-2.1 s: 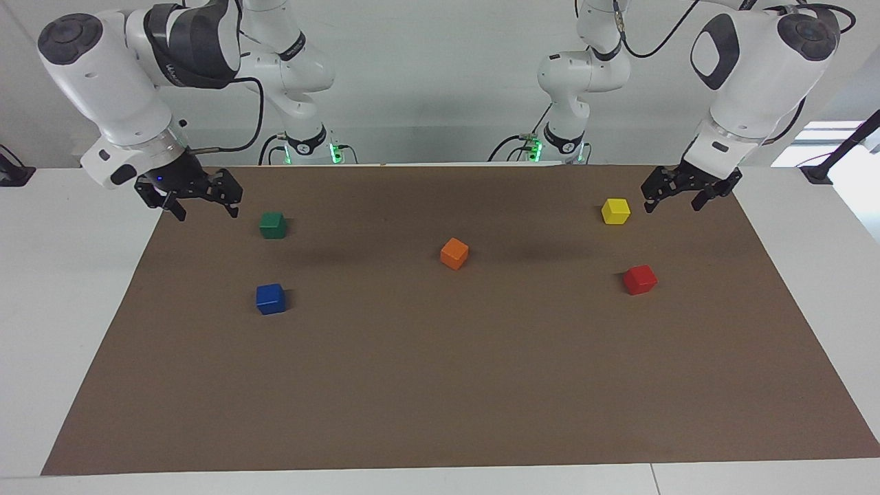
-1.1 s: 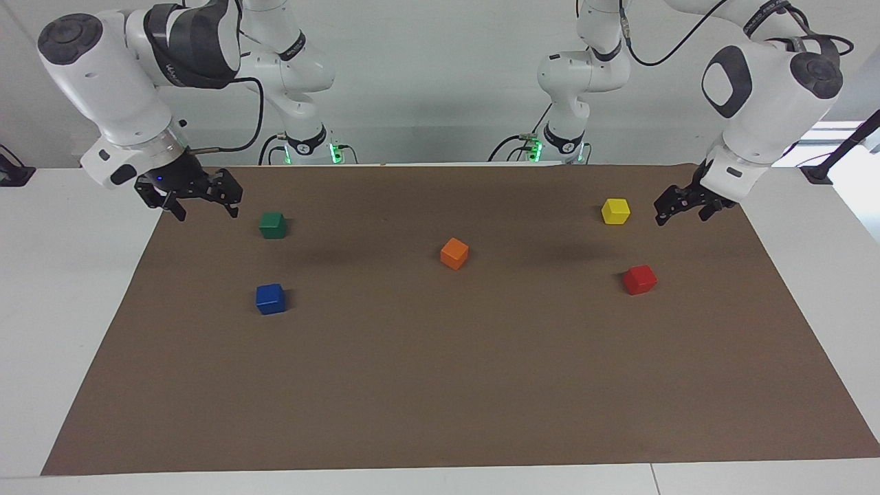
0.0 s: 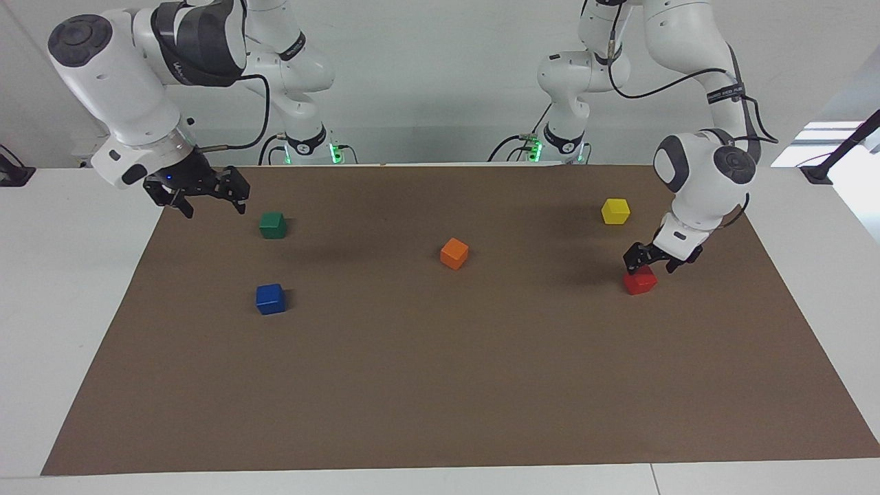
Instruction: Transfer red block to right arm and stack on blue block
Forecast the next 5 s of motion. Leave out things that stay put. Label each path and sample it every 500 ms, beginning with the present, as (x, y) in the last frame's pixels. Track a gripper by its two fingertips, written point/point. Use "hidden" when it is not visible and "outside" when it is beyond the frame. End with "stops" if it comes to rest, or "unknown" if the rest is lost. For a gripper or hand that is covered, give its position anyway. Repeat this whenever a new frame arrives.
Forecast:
red block: (639, 279) (639, 279) (640, 279) (645, 276) (648, 257) (609, 228) (556, 225) (513, 224) (473, 218) (438, 213) (431, 214)
robot's left gripper: (632, 273)/(668, 270) (627, 277)/(662, 275) (622, 282)/(657, 279) (632, 282)/(650, 278) (643, 263)/(658, 254) (602, 239)/(609, 222) (551, 243)/(548, 221) (509, 239)/(501, 217) (459, 232)/(452, 211) (437, 229)/(429, 208) (428, 230)/(420, 210)
robot's right gripper: (192, 214)/(240, 210) (192, 214)/(240, 210) (192, 214)/(240, 210) (232, 227)/(271, 215) (293, 224)/(306, 194) (333, 222)/(320, 191) (359, 227)/(332, 208) (386, 217)/(361, 199) (411, 244)/(394, 223) (416, 250)/(401, 224) (419, 245)/(403, 221)

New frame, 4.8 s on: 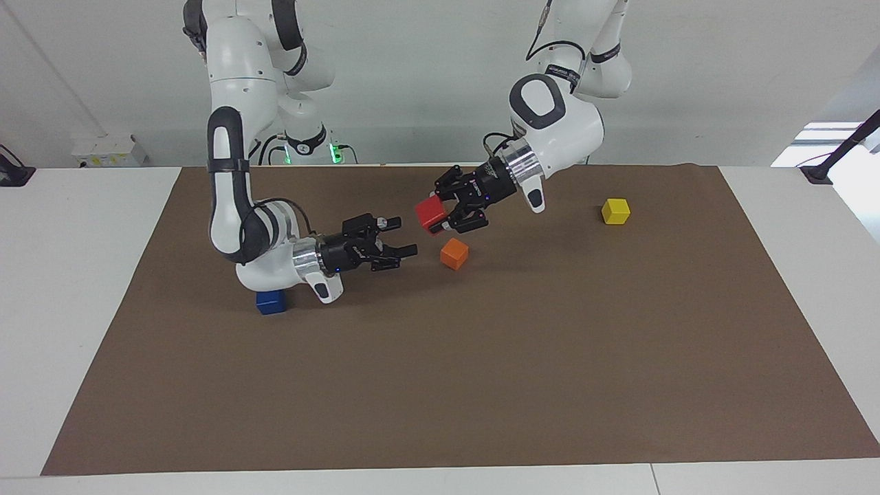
red block: (432, 213) (430, 214) (430, 215) (431, 215) (432, 216) (433, 219) (433, 220) (433, 220) (435, 223) (435, 227) (431, 235)
robot's left gripper: (430, 229)/(422, 209) (429, 231)/(420, 211) (429, 231)/(421, 212) (429, 231)/(421, 212) (430, 232)/(422, 213) (430, 233)/(422, 213) (432, 234)/(423, 214) (432, 234)/(423, 214) (439, 236)/(425, 203) (478, 234)/(460, 202) (534, 238)/(513, 206)
robot's right gripper: (417, 248)/(402, 223) (424, 239)/(409, 216) (429, 229)/(413, 208) (433, 223)/(417, 203) (442, 221)/(428, 201) (450, 215)/(440, 201) (451, 214)/(443, 203) (451, 214)/(443, 202) (451, 217)/(444, 207) stops

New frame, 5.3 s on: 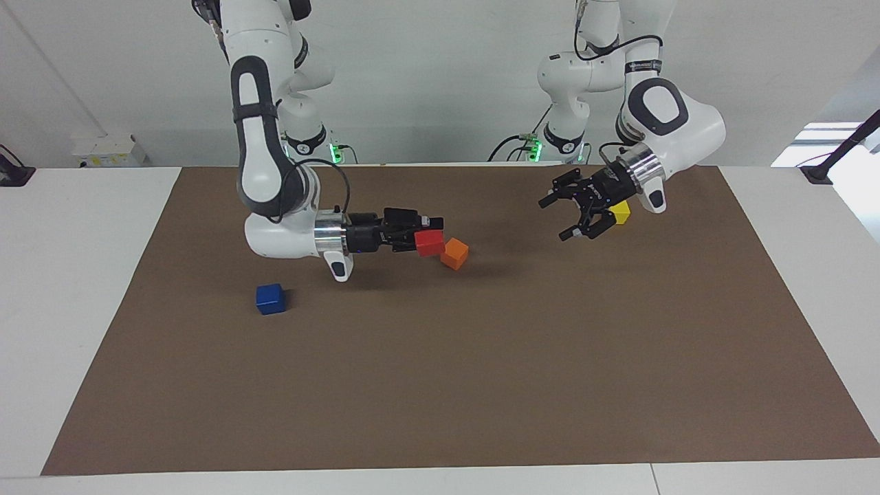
red block: (429, 241) (366, 260) (315, 274) (284, 275) (263, 275) (255, 283) (255, 290) (256, 294) (259, 296) stops
robot's left gripper: (562, 237)/(543, 207) (602, 220)/(595, 198) (622, 200)/(643, 194) (655, 190)/(689, 186) (659, 192)/(698, 188) (664, 208)/(704, 205) (665, 207)/(706, 203) (668, 203)/(710, 200) (673, 198)/(714, 195) (657, 200)/(700, 199) (656, 202)/(700, 201)
robot's right gripper: (443, 236)/(443, 224) (374, 257)/(390, 250) (300, 278)/(323, 276) (285, 277)/(309, 274) (250, 276)/(274, 273) (245, 287)/(270, 285) (247, 294)/(271, 291) (249, 297)/(273, 294) stops

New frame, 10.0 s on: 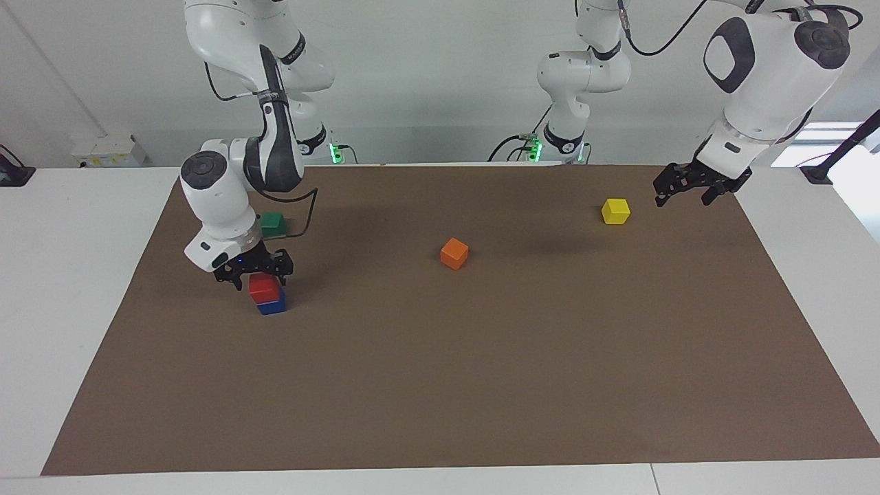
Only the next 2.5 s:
robot's right gripper: (241, 287)/(282, 283) (231, 255)/(275, 250) (208, 198)/(255, 193) (178, 196)/(226, 191) (174, 198)/(222, 194) (167, 197)/(216, 194)

